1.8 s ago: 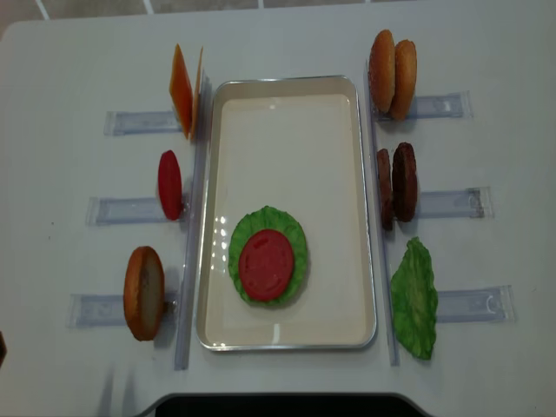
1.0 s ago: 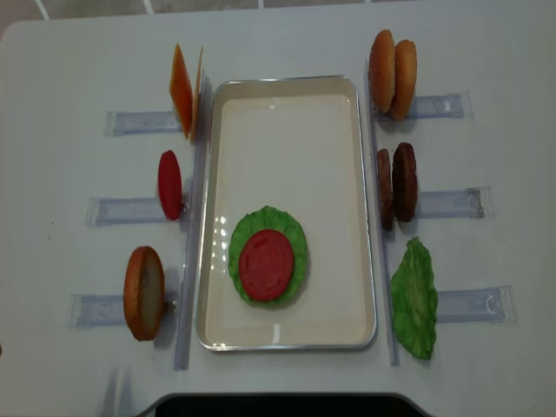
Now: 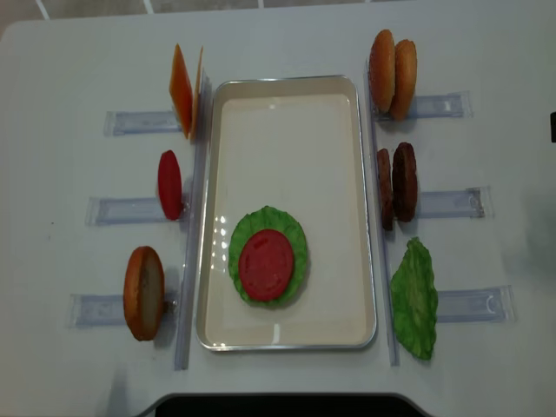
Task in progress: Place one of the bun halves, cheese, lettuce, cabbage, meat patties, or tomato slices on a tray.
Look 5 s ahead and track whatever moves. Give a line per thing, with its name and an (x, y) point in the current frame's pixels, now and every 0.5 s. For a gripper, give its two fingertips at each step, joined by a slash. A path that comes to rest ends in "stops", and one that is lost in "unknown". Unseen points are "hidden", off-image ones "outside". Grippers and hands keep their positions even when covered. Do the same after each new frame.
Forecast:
brown meat patty: (385, 189) (385, 189) (385, 189) (385, 189) (385, 189) (385, 189) (385, 189) (388, 189) (392, 181) (381, 176) (349, 187)
black robot gripper: outside outside (375, 198)/(404, 211) (373, 179)/(405, 185) (372, 172)/(404, 170) (372, 178)/(401, 175) (373, 185)/(401, 181) (380, 186)/(399, 183) (385, 174)/(396, 173) (376, 167)/(387, 166) (348, 179)/(356, 178)

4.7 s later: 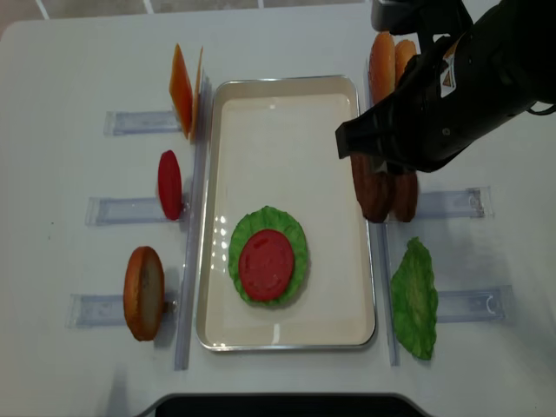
brown meat patty: (371, 176) (331, 196) (292, 216) (252, 236) (255, 244) (260, 250) (263, 249) (265, 250) (269, 253) stops
black robot gripper: (367, 167)/(379, 167) (332, 189)/(339, 186) (297, 211)/(299, 206) (262, 234)/(259, 225) (265, 242)/(263, 233) (270, 248)/(268, 239) (272, 253)/(268, 238) (274, 248)/(265, 237) (331, 253)/(315, 241) (468, 231)/(450, 214) outside

